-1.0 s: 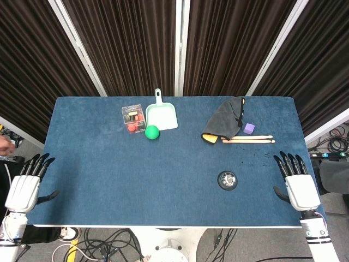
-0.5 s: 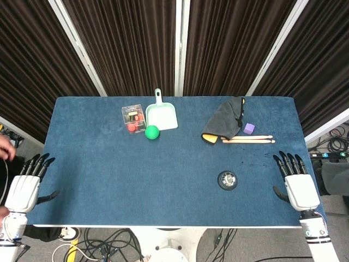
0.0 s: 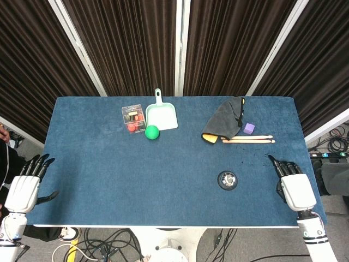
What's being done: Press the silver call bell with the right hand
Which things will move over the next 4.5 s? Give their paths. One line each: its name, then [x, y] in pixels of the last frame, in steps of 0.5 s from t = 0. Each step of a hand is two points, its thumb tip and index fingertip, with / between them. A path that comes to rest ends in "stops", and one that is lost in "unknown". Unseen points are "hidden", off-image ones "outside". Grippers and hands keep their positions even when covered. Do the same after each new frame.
right robot hand: [278, 189]/[269, 156] [260, 198]/[247, 170] [248, 202]/[234, 176] [245, 201]/[230, 176] [243, 202]/[229, 178] [244, 202]/[231, 178] [244, 202]/[231, 176] [245, 203]/[232, 177] [249, 199]/[236, 171] [254, 191]/[242, 161]
human hand: [6, 140]/[9, 138] [5, 153]/[8, 148] [5, 152]/[7, 147] [7, 149]/[9, 145] [7, 150]/[10, 146] [7, 151]/[10, 146] [7, 151]/[10, 146] [7, 151]/[10, 147] [8, 155]/[11, 152] [8, 161]/[12, 159]

